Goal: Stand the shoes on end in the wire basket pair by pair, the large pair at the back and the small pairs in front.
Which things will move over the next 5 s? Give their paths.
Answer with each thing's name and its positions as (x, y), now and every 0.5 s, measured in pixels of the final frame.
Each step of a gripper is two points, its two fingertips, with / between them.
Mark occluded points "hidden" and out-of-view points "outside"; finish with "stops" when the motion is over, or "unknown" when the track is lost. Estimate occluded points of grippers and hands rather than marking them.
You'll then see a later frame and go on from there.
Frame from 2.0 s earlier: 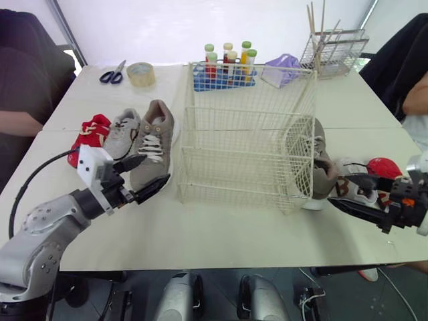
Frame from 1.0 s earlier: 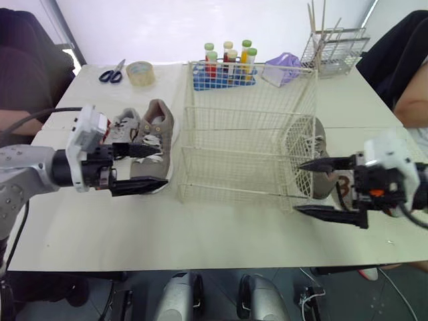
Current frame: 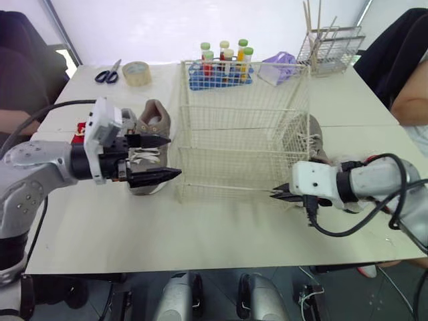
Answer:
white wire basket: (244, 133) (233, 120) stops
large grey sneaker: (307, 161) (305, 160) (305, 160) (306, 160) (307, 160) (305, 160) (304, 160) (304, 160) (343, 111) (322, 94) (283, 87)
left gripper: (172, 140)/(182, 171) (175, 138)/(186, 169) (176, 137)/(188, 168) (177, 136)/(190, 167) (182, 134)/(194, 164) (192, 132)/(201, 162) (194, 132)/(204, 163) (196, 131)/(205, 162) (202, 120)/(212, 151) (196, 105)/(205, 126) (186, 89)/(194, 98)
right gripper: (272, 189)/(269, 195) (267, 172)/(265, 178) (267, 164)/(267, 173) (284, 130)/(278, 155) (308, 116)/(293, 146) (323, 156)/(306, 165) (315, 164)/(299, 171) (315, 166)/(307, 171) (360, 122)/(355, 128) (350, 96)/(345, 106) (322, 78)/(318, 91)

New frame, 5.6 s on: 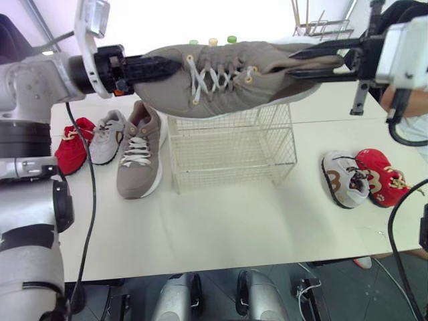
large grey sneaker: (237, 79) (226, 52) (220, 15) (235, 20) (236, 25) (233, 24) (240, 13) (257, 20) (262, 36) (259, 48) (255, 60)
left gripper: (175, 70)/(182, 66) (169, 47)/(173, 41) (171, 17)/(174, 9) (186, 29)/(191, 22) (186, 37)/(191, 30) (183, 35)/(188, 29) (180, 54)/(188, 50) (169, 72)/(179, 73) (167, 78)/(178, 83) (174, 84)/(188, 90) (182, 90)/(197, 98)
right gripper: (288, 56)/(286, 73) (286, 54)/(284, 70) outside (283, 7)/(274, 5) (279, 0)/(270, 0) (277, 0)/(270, 0) (285, 0)/(278, 0) (282, 1)/(276, 7) (274, 12)/(268, 25) (269, 30)/(262, 48) (265, 47)/(257, 72)

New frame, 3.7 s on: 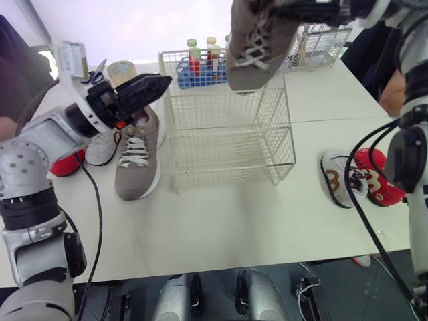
white wire basket: (227, 120) (230, 120) (233, 120) (236, 119) (242, 118) (245, 118) (245, 118) (245, 118) (242, 118) (237, 119) (232, 119)
large grey sneaker: (263, 28) (260, 41) (257, 53) (257, 63) (265, 62) (271, 65) (273, 71) (276, 77) (273, 78) (268, 78) (263, 78)
left gripper: (162, 75)/(172, 78) (170, 81)/(182, 86) (178, 86)/(191, 94) (186, 94)/(202, 103) (197, 108)/(213, 121) (204, 117)/(219, 132) (192, 110)/(209, 123) (168, 98)/(189, 107) (167, 104)/(182, 110) (170, 114)/(179, 118) (171, 122)/(174, 124)
right gripper: (276, 2)/(271, 11) (272, 19)/(266, 35) (268, 36)/(260, 58) (266, 50)/(258, 76) (274, 49)/(265, 74) (285, 49)/(272, 76) (309, 58)/(291, 83) (344, 76)/(320, 89) (332, 88)/(314, 96) (310, 99)/(299, 104) (290, 108)/(285, 111)

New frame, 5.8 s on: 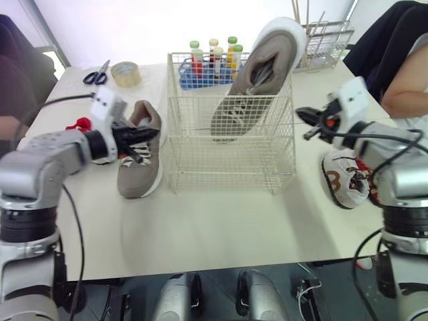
large grey sneaker: (259, 80) (259, 80) (255, 77) (251, 71) (250, 68) (263, 66) (271, 68) stops
left gripper: (155, 130)/(160, 131) (150, 102)/(156, 106) (179, 90)/(188, 94) (203, 100)/(212, 104) (213, 119)/(221, 123) (209, 130)/(216, 134) (208, 121)/(216, 124) (183, 91)/(192, 94) (122, 61)/(130, 63) (137, 99)/(138, 107) (143, 113)/(141, 123)
right gripper: (300, 108)/(295, 111) (304, 77)/(274, 93) (295, 68)/(263, 81) (281, 60)/(257, 76) (275, 56)/(254, 71) (285, 52)/(265, 67) (293, 52)/(272, 67) (295, 59)/(273, 81) (299, 78)/(282, 116) (284, 75)/(269, 116) (277, 72)/(262, 114)

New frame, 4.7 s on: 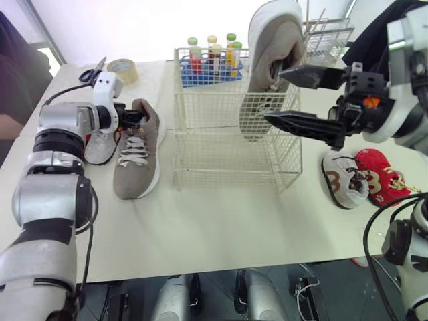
white wire basket: (237, 120) (237, 120) (237, 120) (237, 120) (240, 120) (243, 120) stops
large grey sneaker: (271, 69) (271, 69) (273, 69) (272, 69) (275, 70) (278, 70) (279, 70) stops
large grey sneaker: (138, 150) (137, 148) (136, 142) (140, 140) (146, 140) (146, 141) (137, 104) (150, 36) (196, 13) (222, 14) (227, 39)
left gripper: (144, 114)/(142, 125) (143, 113)/(141, 122) (147, 102)/(145, 109) (142, 93)/(141, 97) (142, 100)/(142, 105) (146, 109)/(145, 117) (128, 67)/(131, 75) (107, 3)/(113, 7) outside outside (207, 0)/(216, 0)
right gripper: (278, 74)/(263, 116) (277, 71)/(261, 113) (275, 71)/(259, 111) (274, 73)/(258, 113) (273, 73)/(257, 114) (272, 73)/(257, 114) (275, 73)/(259, 113) (279, 72)/(260, 111) (280, 72)/(259, 111) (280, 71)/(256, 111) (279, 69)/(252, 109)

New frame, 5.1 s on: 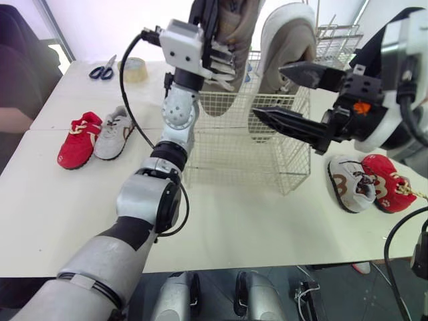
large grey sneaker: (282, 70) (277, 74) (272, 79) (273, 81) (276, 76) (276, 76) (274, 75) stops
large grey sneaker: (227, 44) (220, 56) (213, 68) (212, 77) (212, 74) (212, 74) (209, 73) stops
small white shoe: (351, 183) (350, 184) (349, 185) (350, 187) (352, 186) (352, 185) (351, 184) (350, 183) (349, 183) (341, 157) (322, 92)
left gripper: (207, 0)/(216, 0) (199, 24)/(207, 25) (191, 47)/(199, 50) (177, 70)/(200, 75) (160, 47)/(198, 58) (169, 99)/(187, 119) (184, 114)/(197, 136) (195, 123)/(203, 147) (196, 122)/(206, 145) (193, 111)/(204, 131) (184, 86)/(195, 97)
right gripper: (278, 69)/(251, 109) (278, 71)/(253, 113) (279, 74)/(255, 117) (278, 76)/(255, 121) (279, 82)/(257, 126) (320, 96)/(294, 120) (354, 150)/(329, 160) (364, 182)/(336, 190) (357, 190)/(337, 195) (345, 170)/(330, 175) (325, 107)/(309, 117)

